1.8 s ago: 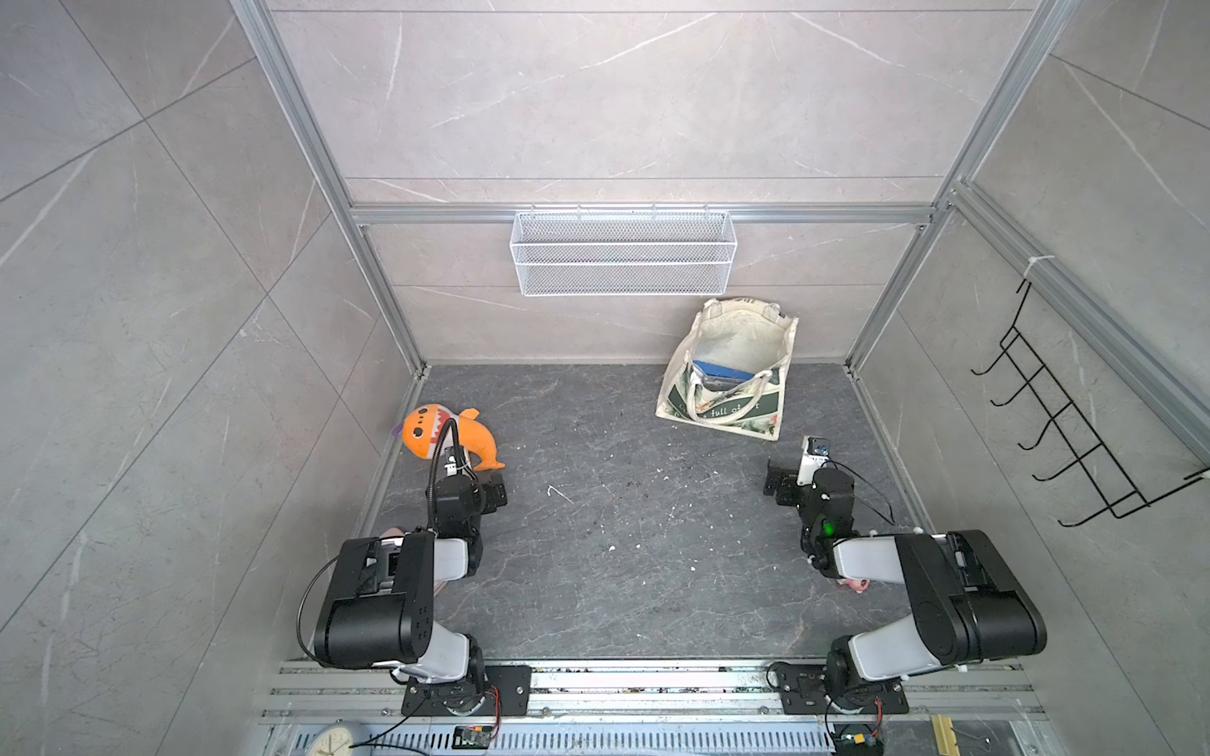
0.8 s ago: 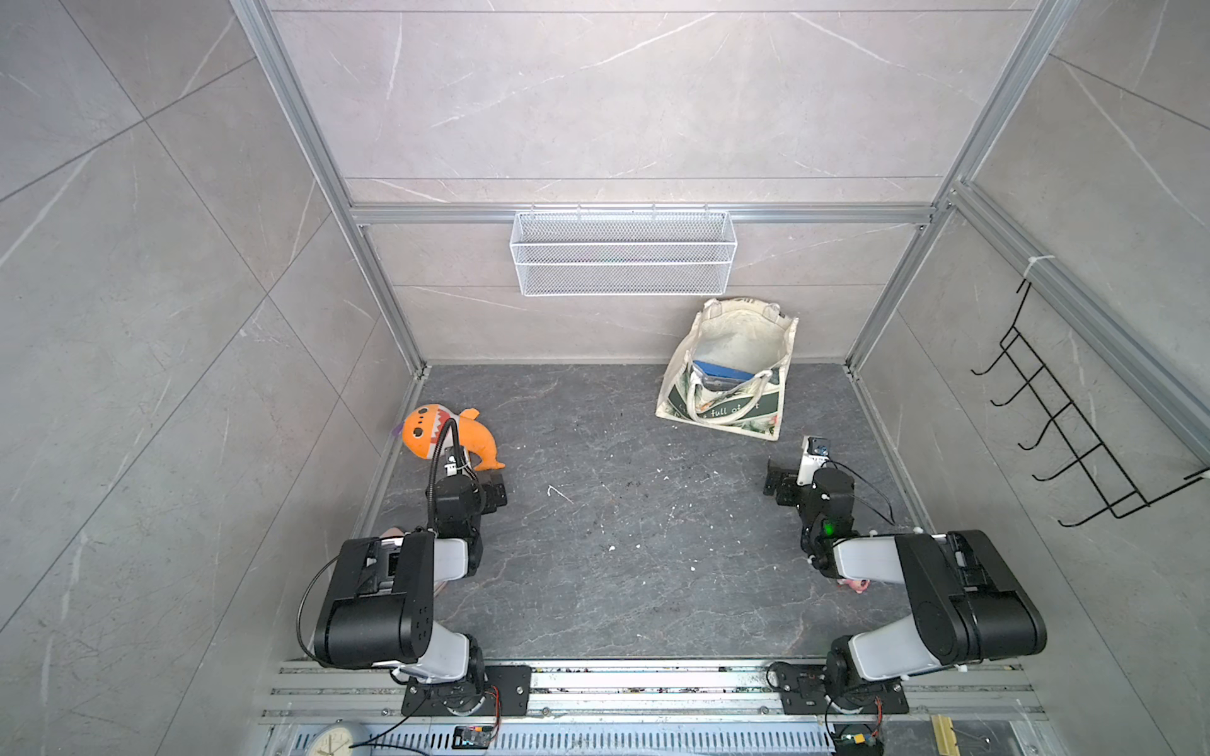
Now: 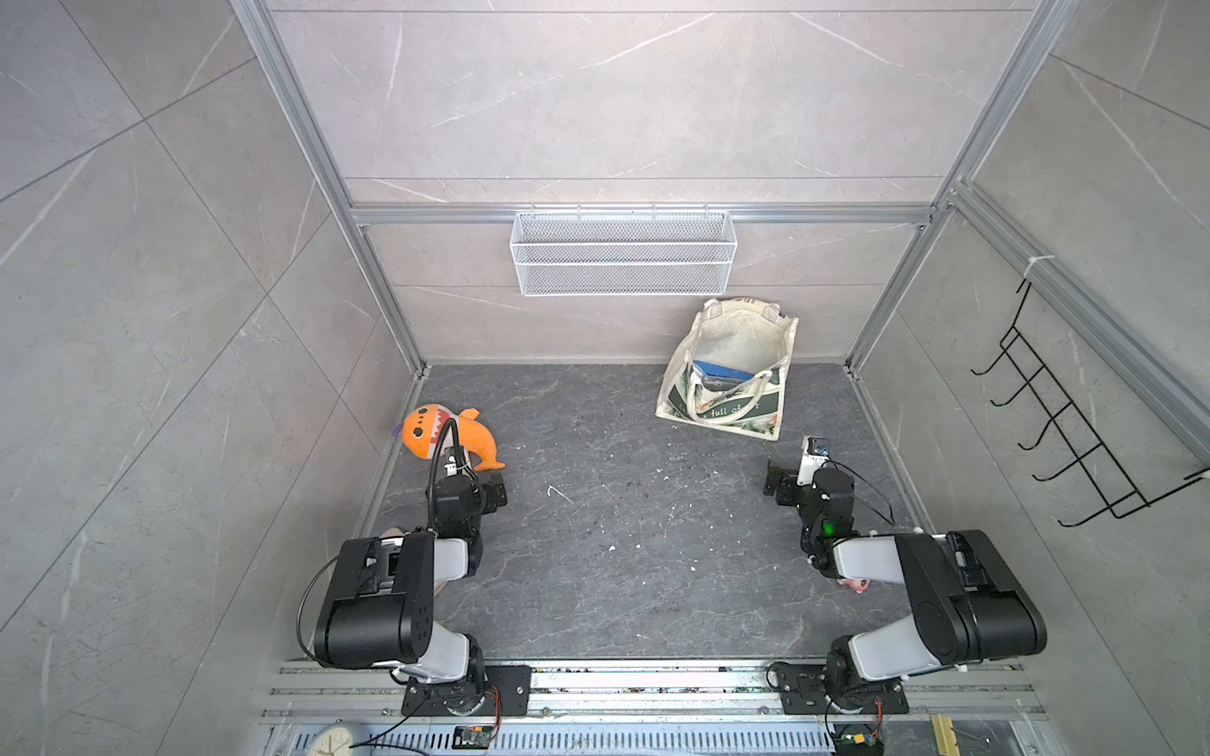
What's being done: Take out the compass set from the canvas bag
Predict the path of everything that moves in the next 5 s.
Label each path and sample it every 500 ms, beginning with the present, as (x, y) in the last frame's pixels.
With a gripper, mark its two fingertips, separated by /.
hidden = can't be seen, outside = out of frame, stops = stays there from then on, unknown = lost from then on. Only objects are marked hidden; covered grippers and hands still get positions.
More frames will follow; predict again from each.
cream canvas tote bag: (728, 370) (728, 370) (728, 370) (728, 370) (728, 370) (727, 376) (715, 416) (692, 463) (681, 476) stops
clear compass case with pink contents: hidden hidden hidden hidden hidden hidden hidden (658, 449) (640, 468) stops
clear compass case with greenish contents: (717, 382) (717, 382) (717, 382) (717, 382) (717, 382) (716, 386) (701, 419) (674, 463) (662, 481) stops
blue plastic case: (722, 372) (722, 372) (722, 372) (722, 372) (722, 372) (724, 377) (719, 411) (694, 452) (679, 468) stops
clear case with blue and red label: hidden hidden hidden hidden hidden hidden hidden (663, 475) (649, 495) stops
robot's left gripper: (448, 481)/(493, 472) (436, 467)/(482, 454) (413, 427)/(461, 403) (411, 401)/(448, 374) (479, 501)/(516, 471) (489, 520)/(522, 492) (494, 508)/(527, 481) (508, 507)/(540, 480) (526, 512)/(559, 485) (548, 525)/(582, 498) (557, 527)/(590, 499)
robot's right gripper: (770, 462)/(815, 465) (776, 447)/(822, 452) (819, 371)/(868, 393) (790, 347)/(819, 365) (770, 358)/(795, 375) (771, 377)/(772, 378) (736, 429)/(738, 430) (690, 482)/(692, 483) (701, 438)/(736, 438) (720, 404)/(756, 404) (710, 408)/(741, 408)

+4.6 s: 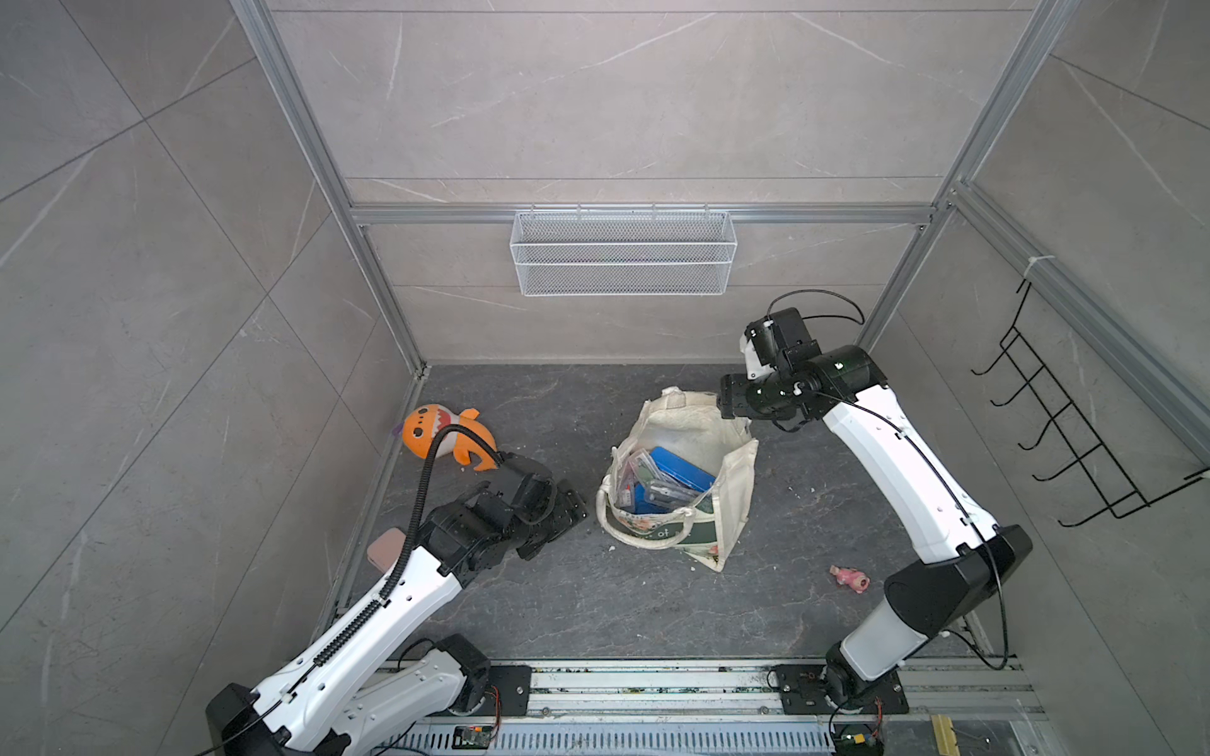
cream canvas tote bag: (683, 476) (683, 476) (683, 476) (683, 476) (658, 482) (597, 505) (592, 505) (592, 505) (592, 505) (574, 493) (565, 497)
clear compass case with pink contents: (639, 469) (639, 469) (639, 469) (639, 469) (624, 463) (584, 463) (586, 465) (586, 465) (586, 465) (582, 442) (585, 445)
clear compass case with greenish contents: (664, 482) (664, 482) (664, 482) (664, 482) (648, 486) (596, 491) (603, 497) (603, 497) (603, 497) (588, 478) (583, 481)
blue plastic case: (683, 469) (683, 469) (683, 469) (683, 469) (665, 476) (616, 499) (618, 510) (621, 509) (622, 507) (604, 493) (592, 497)
clear case with blue and red label: (650, 497) (650, 497) (650, 497) (650, 497) (635, 491) (584, 491) (575, 497) (575, 497) (575, 497) (569, 470) (568, 481)
robot's left gripper: (552, 528)/(586, 501) (559, 528)/(592, 499) (597, 527)/(630, 497) (619, 522)/(638, 505) (597, 471)/(598, 470) (560, 451)/(564, 448) (516, 480)/(552, 460) (511, 474)/(546, 459) (525, 475)/(549, 464) (552, 432)/(553, 432) (574, 453)/(575, 453)
robot's right gripper: (718, 404)/(753, 404) (713, 407)/(744, 407) (722, 414)/(753, 414) (725, 426)/(737, 426) (697, 455)/(701, 455) (631, 512)/(643, 514) (621, 488)/(652, 490) (628, 477)/(660, 480) (627, 489)/(654, 490) (627, 498)/(628, 499) (611, 506)/(613, 507)

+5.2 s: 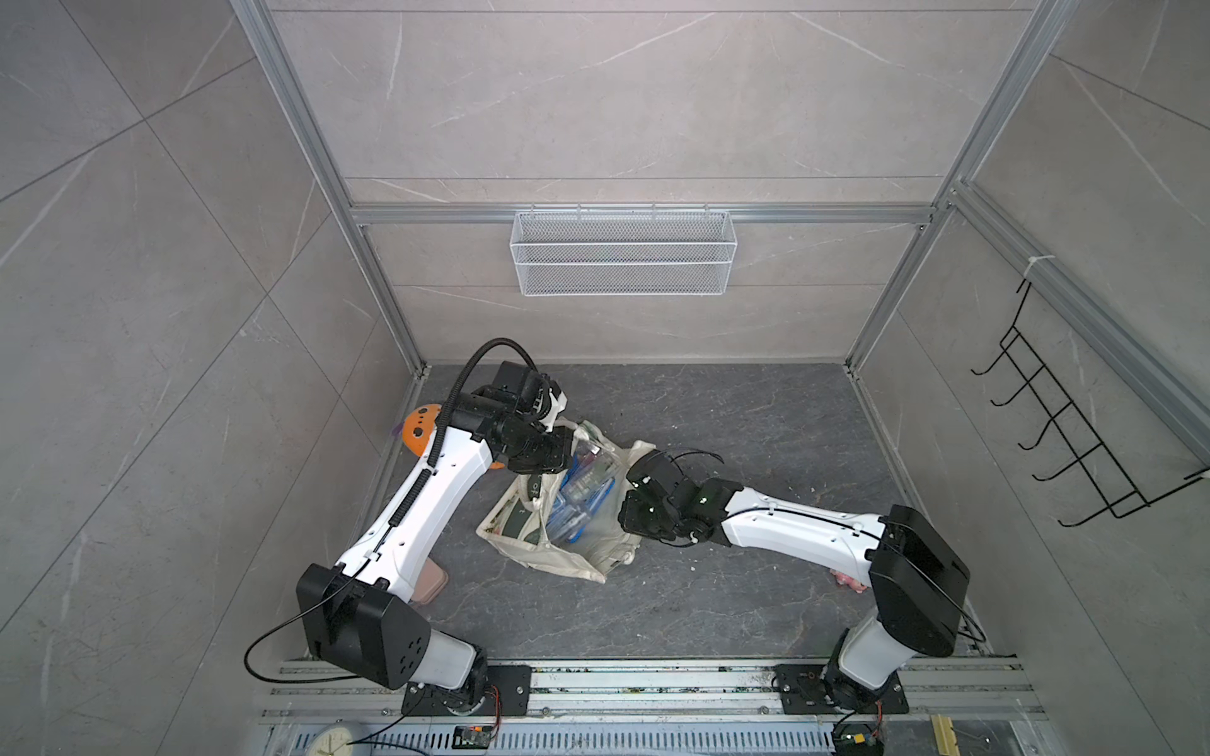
robot's right gripper: (619, 517)/(628, 520) (633, 503)/(660, 509) (643, 497)/(667, 503) (605, 516)/(627, 520) (573, 470)/(597, 472) (588, 472)/(607, 460) (576, 459)/(592, 448) (580, 463)/(597, 451) (600, 491)/(613, 482) (594, 486)/(610, 474) (585, 476)/(601, 463)

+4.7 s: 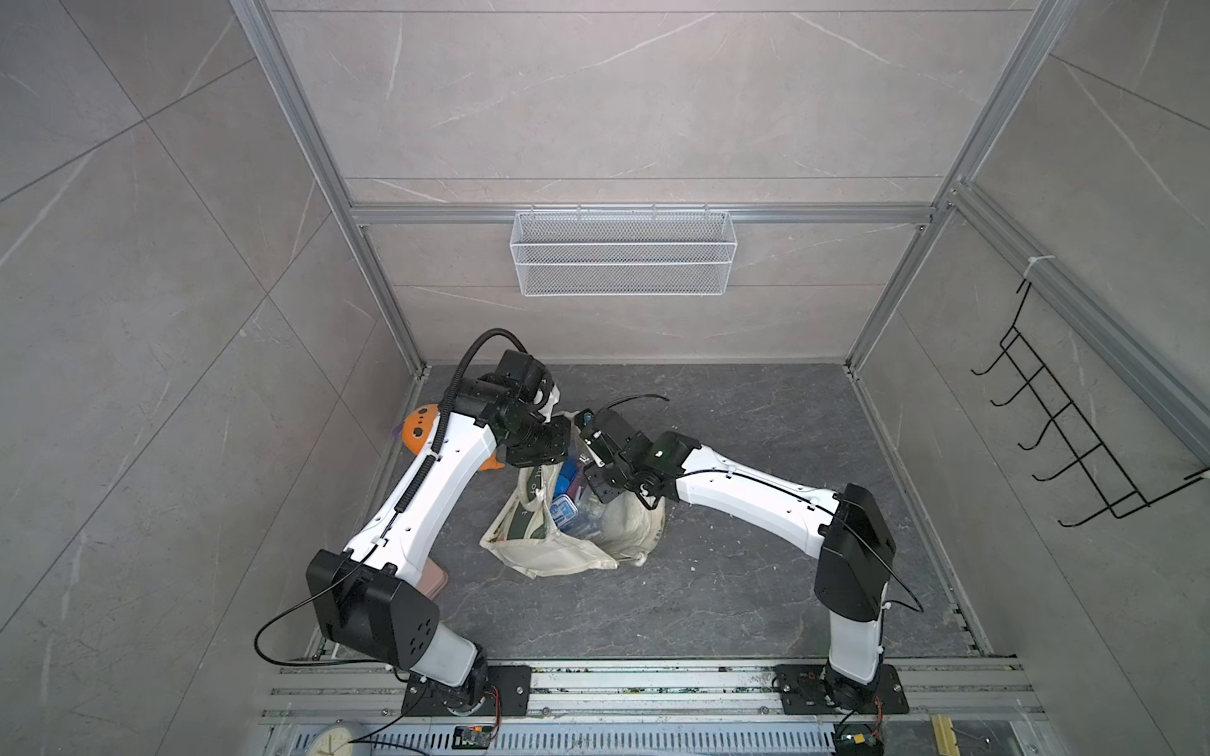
clear compass case with pink contents: hidden hidden hidden hidden hidden (598, 429) (656, 403) (689, 394) (702, 398) (712, 403) (713, 407)
robot's right gripper: (592, 477)/(609, 465) (581, 473)/(598, 460) (574, 461)/(591, 448) (573, 458)/(583, 450) (583, 459)/(590, 454) (605, 443)/(614, 438) (663, 426)/(672, 423) (711, 402)/(720, 402) (725, 403)/(731, 406) (718, 408)/(723, 412) (728, 417)/(739, 429)

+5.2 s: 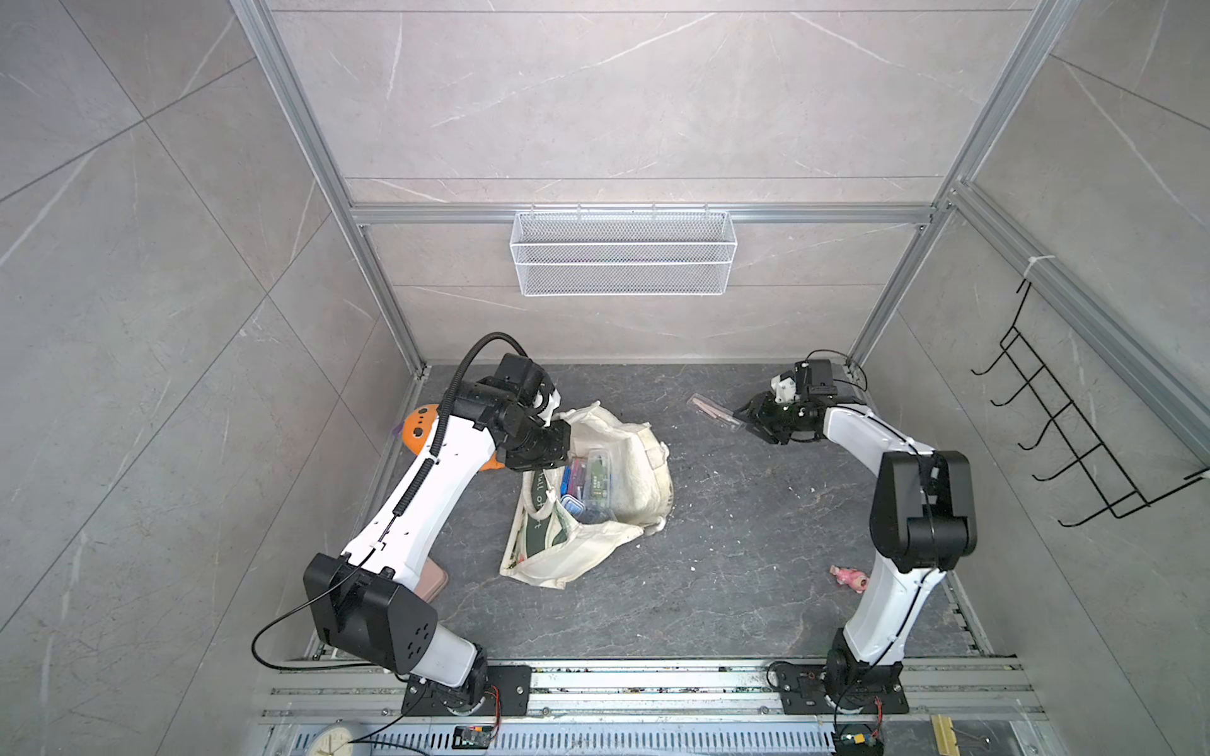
cream canvas tote bag: (584, 493) (584, 493) (579, 493) (571, 493) (566, 499) (566, 511) (567, 517) (567, 514) (568, 514) (573, 509) (577, 506)
clear compass case with greenish contents: (597, 484) (597, 484) (597, 486) (596, 489) (596, 500) (600, 512) (605, 517) (605, 514) (605, 514) hidden hidden
blue plastic case: hidden hidden hidden (569, 455) (582, 450) stops
robot's right gripper: (733, 415)/(745, 427) (680, 434)/(694, 440) (654, 476)/(666, 478) (643, 500)/(644, 500) (618, 523)/(619, 523) (609, 538)/(610, 538) (621, 532)/(635, 532) (595, 535)/(611, 536) (585, 533)/(609, 541) (589, 513)/(616, 523) (598, 514)/(627, 521)

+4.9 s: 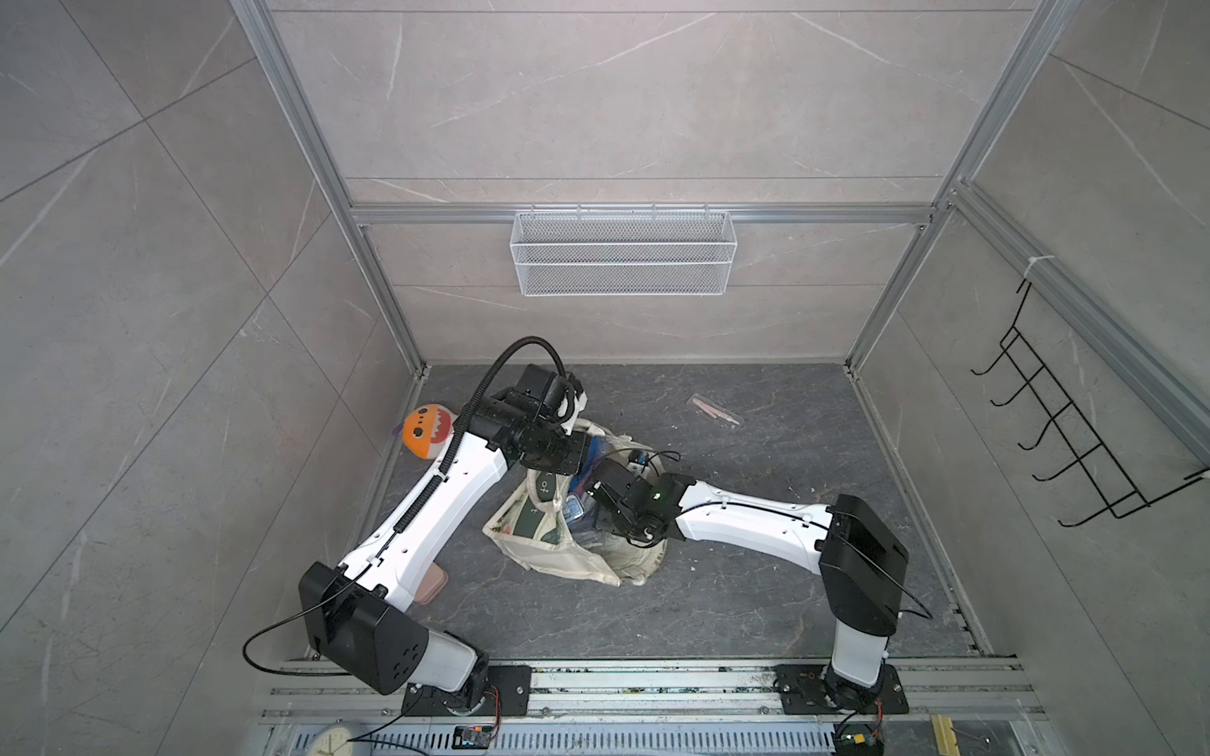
clear compass case with greenish contents: hidden hidden hidden hidden hidden hidden (618, 501) (682, 460) (741, 436) (765, 430) (764, 423)
clear case with blue and red label: (584, 497) (586, 497) (586, 497) (586, 503) (590, 522) (591, 520) (593, 515) stops
robot's right gripper: (599, 513)/(628, 521) (598, 512)/(627, 519) (596, 514)/(617, 516) (591, 510)/(612, 511) (589, 505)/(611, 506) (591, 512)/(613, 512) (605, 522)/(627, 520) (666, 474)/(687, 476) (728, 441)/(747, 450) (757, 436)/(774, 447) (753, 423)/(769, 434)

